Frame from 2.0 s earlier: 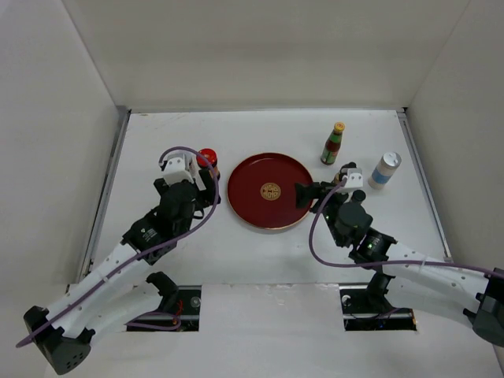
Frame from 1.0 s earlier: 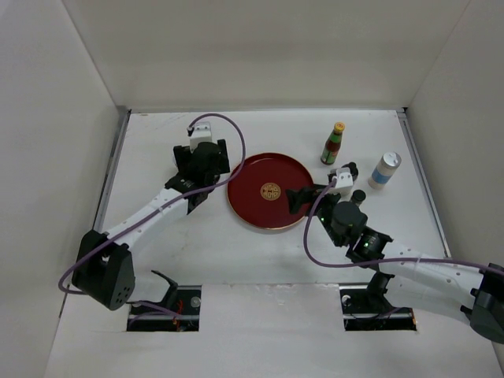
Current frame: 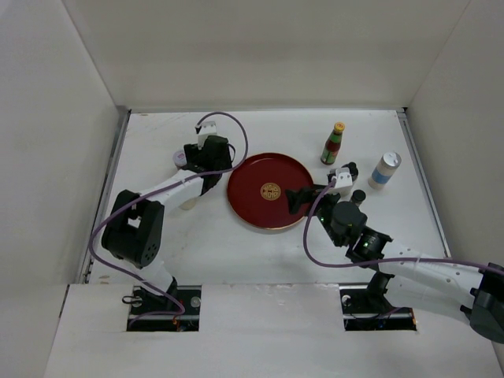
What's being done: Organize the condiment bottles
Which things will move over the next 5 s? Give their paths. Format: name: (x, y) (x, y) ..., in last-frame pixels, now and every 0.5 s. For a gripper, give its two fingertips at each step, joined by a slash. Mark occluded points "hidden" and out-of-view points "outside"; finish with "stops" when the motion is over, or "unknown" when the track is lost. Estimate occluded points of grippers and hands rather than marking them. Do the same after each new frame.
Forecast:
small yellow-label bottle: hidden hidden (334, 188) (334, 188) (334, 188) (334, 188) (334, 188) (333, 184) (332, 176) (300, 159) (282, 156)
robot's left gripper: (197, 163)/(221, 160) (199, 158)/(218, 154) (233, 145)/(254, 145) (252, 154)/(271, 155) (251, 149)/(272, 151) (247, 146)/(276, 147) (234, 180)/(248, 180) (234, 197)/(249, 199) (229, 194)/(246, 196) (228, 194)/(244, 196) (231, 198)/(248, 200)
robot's right gripper: (286, 189)/(311, 184) (286, 189)/(311, 185) (293, 183)/(318, 180) (304, 177)/(328, 177) (317, 178)/(330, 179) (335, 174)/(361, 181) (335, 177)/(355, 183) (332, 174)/(346, 177) (334, 159)/(344, 161) (296, 139)/(305, 140) (281, 141)/(289, 142)

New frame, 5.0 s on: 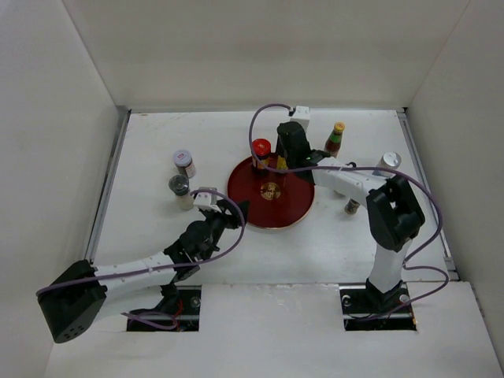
green-label sauce bottle with yellow cap: (332, 144) (332, 144) (332, 144) (332, 144) (326, 138) (304, 147) (296, 161) stops
robot's left gripper: (231, 198)/(247, 199) (234, 198)/(251, 200) (238, 199)/(255, 201) (237, 198)/(256, 200) (237, 197)/(255, 199) (234, 196)/(253, 198) (234, 198)/(253, 199) (236, 200)/(257, 201) (227, 183)/(249, 181) (175, 178)/(202, 167) (166, 191)/(192, 178)
robot's right gripper: (281, 142)/(290, 142) (274, 140)/(294, 141) (332, 111)/(358, 121) (332, 130)/(344, 132) (332, 125)/(343, 127) (305, 138)/(316, 138) (295, 148)/(305, 148) (288, 140)/(316, 141) (308, 154)/(319, 154) (285, 176)/(309, 171) (278, 181)/(302, 174)

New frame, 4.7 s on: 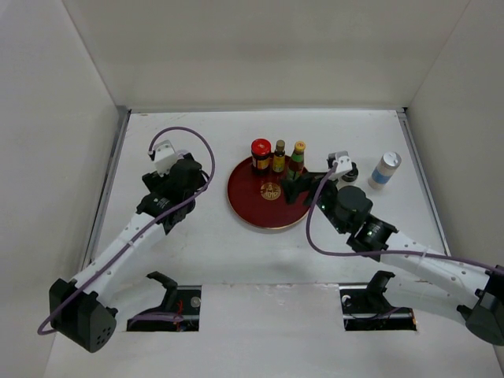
grey-capped salt grinder: hidden (182, 192) (182, 192) (227, 169) hidden hidden hidden hidden (243, 172) stops
robot's left gripper: (165, 187)/(192, 174) (166, 189)/(191, 177) (168, 187)/(185, 179) (216, 151)/(236, 148) (237, 159)/(255, 158) (238, 160)/(256, 160) (230, 164)/(256, 163) (183, 155)/(209, 144) (173, 162)/(196, 150) (176, 165)/(191, 157) (192, 179)/(210, 173)

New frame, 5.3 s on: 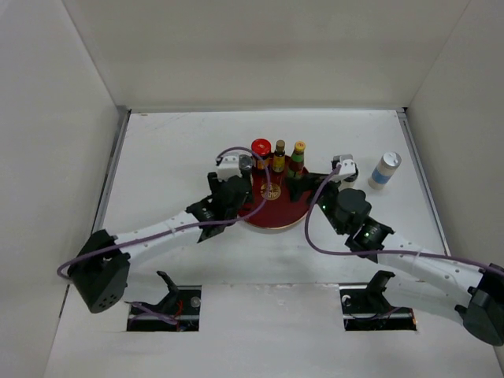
black-capped white powder bottle: (346, 179) (346, 179) (346, 179) (346, 179) (346, 178) (338, 178) (301, 183) (277, 184) stops
robot's left gripper: (226, 185)/(245, 184) (242, 189)/(260, 191) (241, 185)/(268, 187) (207, 186)/(235, 182) (193, 194)/(218, 184) stops
robot's right gripper: (287, 176)/(309, 173) (307, 166)/(330, 167) (332, 166)/(358, 174) (341, 160)/(366, 171) (341, 167)/(360, 174) (342, 156)/(360, 162) (289, 176)/(307, 175) (269, 174)/(286, 172) (264, 170)/(287, 167) (296, 156)/(322, 158) (350, 175)/(376, 187)

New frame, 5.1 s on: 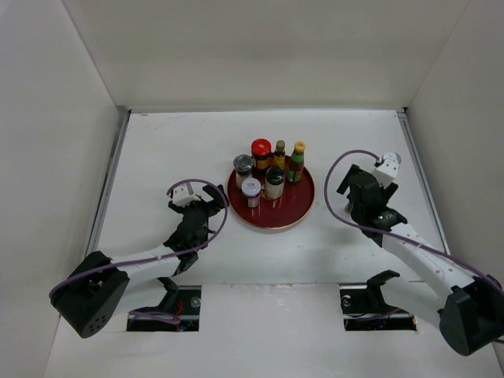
small black-capped pepper jar: (355, 202) (354, 201) (353, 200) hidden (272, 206) stops
white shaker with blue label: (384, 170) (384, 170) (384, 170) (384, 170) (384, 170) (384, 170) (384, 170) (384, 170) (369, 167) (328, 172) (297, 186)
robot's right gripper: (349, 180)/(374, 192) (349, 188)/(367, 197) (345, 186)/(357, 191) (277, 187)/(289, 187) (266, 198)/(278, 196) (269, 182)/(296, 180) (386, 141)/(410, 159) (383, 149)/(407, 164) (376, 156)/(393, 165) (313, 162)/(332, 165) (286, 176)/(306, 176)

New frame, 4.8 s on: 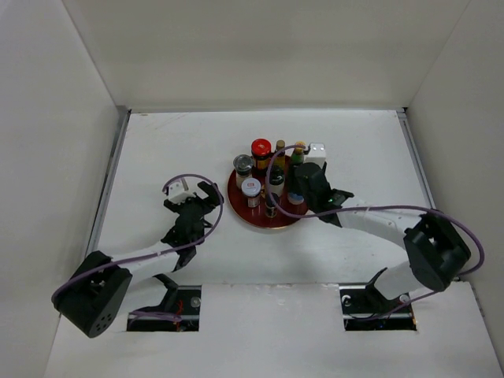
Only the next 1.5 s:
robot's left gripper: (190, 194)/(215, 183) (193, 193)/(218, 182) (202, 188)/(231, 180) (215, 196)/(244, 192)
robot's right gripper: (290, 176)/(307, 176) (290, 167)/(317, 168) (353, 168)/(373, 185) (351, 169)/(370, 186)

